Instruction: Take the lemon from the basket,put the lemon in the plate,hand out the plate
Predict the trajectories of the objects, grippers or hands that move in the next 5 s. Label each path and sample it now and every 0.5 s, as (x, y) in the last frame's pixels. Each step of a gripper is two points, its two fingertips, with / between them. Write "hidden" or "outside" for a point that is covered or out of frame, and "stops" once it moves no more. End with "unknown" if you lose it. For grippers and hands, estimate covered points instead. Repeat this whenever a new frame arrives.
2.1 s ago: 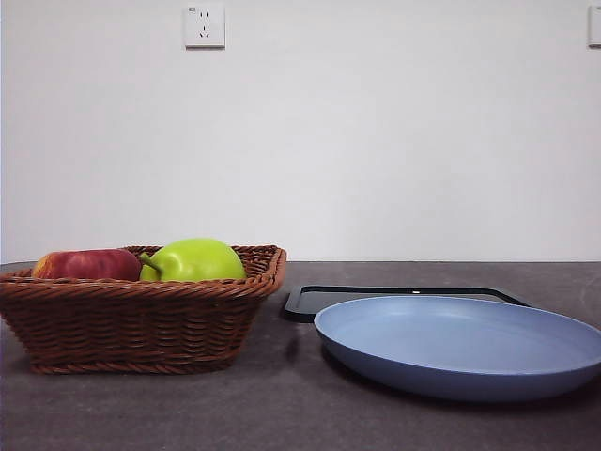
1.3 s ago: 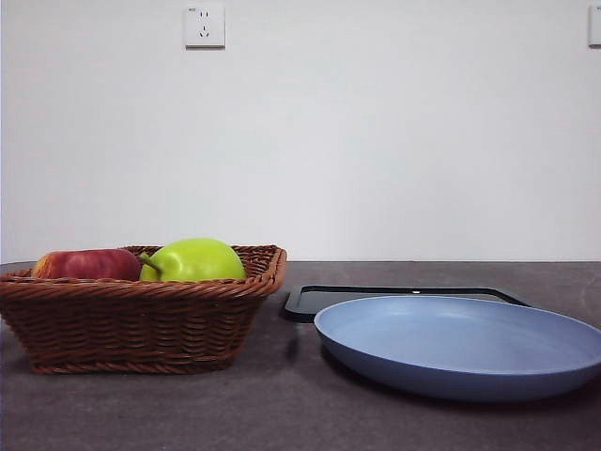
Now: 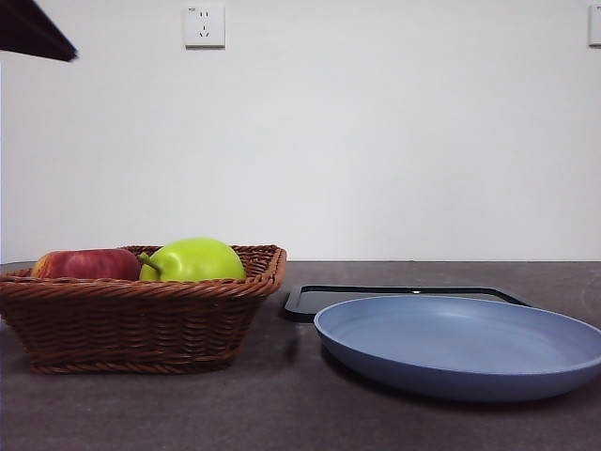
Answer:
yellow-green lemon: hidden hidden hidden hidden hidden hidden (247, 202) (423, 97) (460, 186) (476, 216) (484, 220)
blue plate: (461, 348) (461, 348) (461, 347) (461, 323) (477, 263) (480, 265) (472, 267) (453, 266) (453, 246) (471, 249) (458, 248)
left gripper: (71, 59)/(76, 54) (116, 106)/(134, 86) (101, 122)/(142, 78) (109, 128)/(157, 83) (146, 171)/(199, 152) (165, 274)/(213, 272) (229, 220)/(277, 213) (400, 122)/(470, 112) (436, 204)/(510, 215) (412, 183)/(489, 182) outside
right gripper: outside outside (556, 348)/(589, 373) (568, 313)/(578, 332) (592, 244)/(599, 264) (597, 245)/(599, 265) (590, 251)/(596, 270) (569, 261)/(579, 278) (564, 247)/(575, 265) (583, 248)/(589, 265) (555, 241)/(558, 255)

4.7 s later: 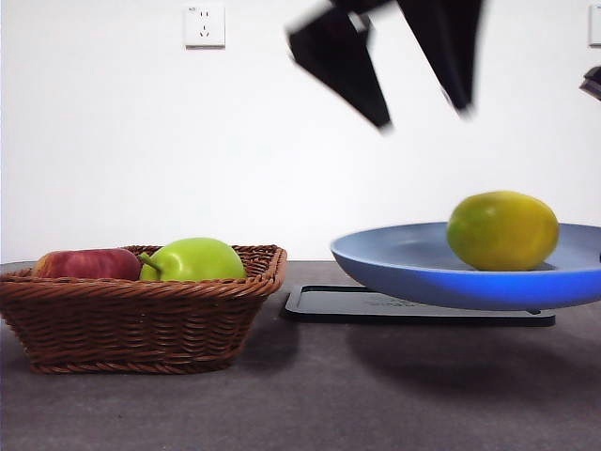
yellow-green lemon: (502, 232) (467, 212) (385, 264) (382, 271) stops
blue plate: (486, 265) (434, 235) (418, 281) (415, 287) stops
left gripper: (386, 127)/(465, 110) outside outside outside (152, 51)/(157, 47) outside outside outside outside outside outside
right gripper: (599, 260)/(599, 277) (515, 226)/(522, 237) (492, 275)/(498, 284) (487, 198)/(519, 210) outside outside outside outside outside outside outside

